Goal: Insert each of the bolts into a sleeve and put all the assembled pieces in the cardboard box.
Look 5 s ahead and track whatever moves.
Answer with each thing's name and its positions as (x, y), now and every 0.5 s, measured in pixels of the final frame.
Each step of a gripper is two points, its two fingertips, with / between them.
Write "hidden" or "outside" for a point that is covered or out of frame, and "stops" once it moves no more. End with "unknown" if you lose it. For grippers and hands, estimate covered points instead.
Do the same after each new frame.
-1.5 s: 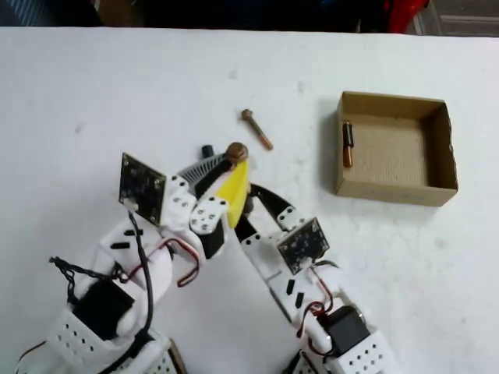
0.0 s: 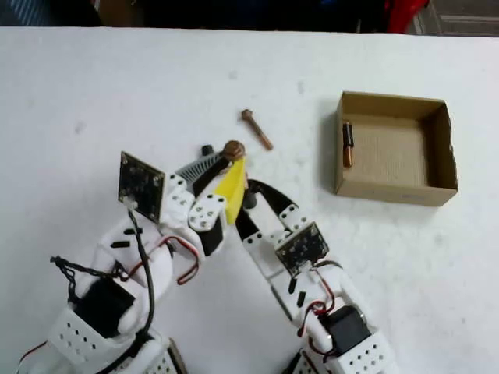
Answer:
copper bolt: (235, 157) (239, 169) (241, 185) (244, 193) (246, 196) (273, 193) (300, 190) (310, 189) (333, 187) (351, 176) (365, 159)
black sleeve: (249, 197) (249, 199) (247, 202) (248, 200) (248, 202) (274, 200) (301, 199) (311, 199) (333, 196) hidden hidden
left gripper: (227, 153)/(242, 158) (232, 166)/(246, 171) (234, 180)/(249, 185) (220, 168)/(257, 181) (164, 157)/(189, 162) (140, 176)/(162, 181) (117, 194)/(134, 200) (101, 202)/(119, 206) (118, 216)/(133, 220) (128, 224)/(141, 229) (134, 229)/(146, 233)
right gripper: (239, 185)/(250, 181) (239, 188)/(251, 182) (238, 191)/(250, 185) (239, 189)/(251, 183) (238, 191)/(251, 185) (264, 190)/(279, 183) (291, 188)/(306, 182) (302, 189)/(317, 182) (323, 185)/(340, 180) (342, 172)/(358, 168) (359, 153)/(373, 152)

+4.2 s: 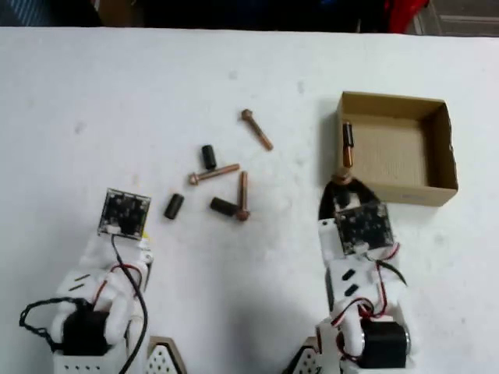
copper bolt: (342, 185) (357, 169) (371, 153) (370, 140) (361, 141) stops
black sleeve: (342, 196) hidden hidden hidden hidden (358, 132) stops
left gripper: (125, 221)/(139, 226) (131, 226)/(143, 230) (136, 231)/(147, 235) (136, 231)/(147, 235) (136, 231)/(147, 235) (135, 231)/(146, 234) (130, 231)/(142, 233) (126, 232)/(138, 233) (124, 232)/(136, 232) stops
right gripper: (331, 183)/(349, 178) (349, 164)/(364, 162) (366, 145)/(380, 145) (365, 133)/(377, 133) (353, 134)/(368, 133) (349, 127)/(372, 125) (351, 115)/(375, 113) (329, 123)/(352, 119) (292, 146)/(312, 136) (255, 168)/(271, 153) (226, 202)/(237, 183)

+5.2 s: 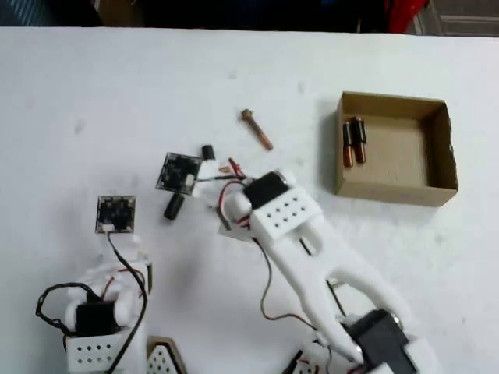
right gripper: (220, 211)/(228, 192) (216, 212)/(224, 194) (218, 212)/(224, 198) (218, 206)/(223, 194) (218, 189)/(224, 176) (247, 170)/(256, 159) (287, 187)/(299, 178) (315, 210)/(329, 203) (329, 218)/(346, 212) (332, 218)/(350, 213) (328, 216)/(344, 211)

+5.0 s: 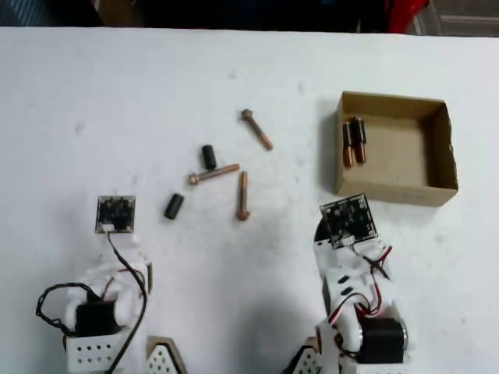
left gripper: (122, 232)/(133, 232) (127, 225)/(138, 229) (125, 215)/(137, 221) (117, 200)/(129, 207) (138, 180)/(152, 191) (172, 168)/(186, 188) (186, 165)/(199, 187) (194, 163)/(205, 184) (198, 164)/(205, 181) (202, 170)/(206, 181) (205, 177)/(208, 187)

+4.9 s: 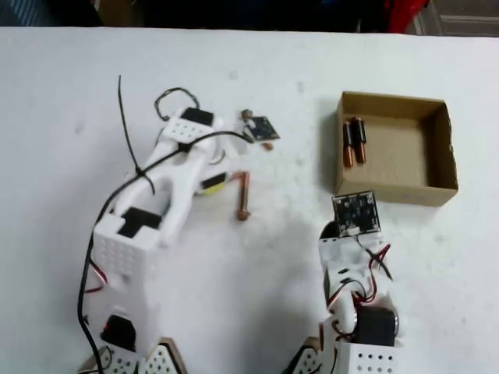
copper bolt: (219, 180) (210, 178) (192, 181) (147, 204) (143, 213) (146, 212) (155, 214) (154, 209) (153, 207) (155, 211) (162, 213)
black sleeve: hidden hidden (174, 206) (174, 206) (174, 207) (177, 208) (182, 210) (183, 210) (185, 210) (187, 211) (195, 213)
left gripper: (207, 178)/(210, 188) (196, 176)/(199, 186) (176, 180)/(179, 190) (129, 202)/(131, 212) (126, 210)/(128, 220) (130, 210)/(131, 220) (138, 212)/(139, 221) (137, 207)/(138, 216) (135, 205)/(137, 214) (137, 208)/(138, 217) (145, 205)/(146, 218)

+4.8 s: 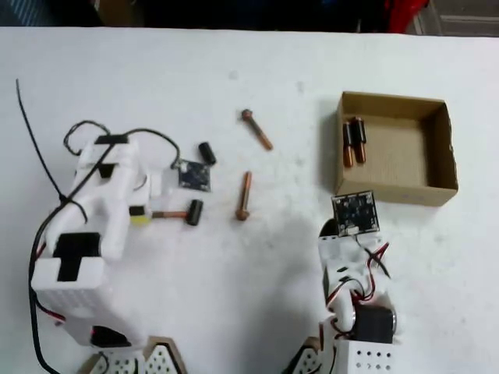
left gripper: (144, 209)/(144, 220) (147, 199)/(148, 214) (146, 187)/(152, 205) (142, 169)/(160, 185) (136, 171)/(162, 183) (128, 194)/(159, 198) (130, 205)/(160, 197) (136, 214)/(162, 196) (143, 213)/(176, 188) (150, 218)/(176, 196) (145, 214)/(168, 192)

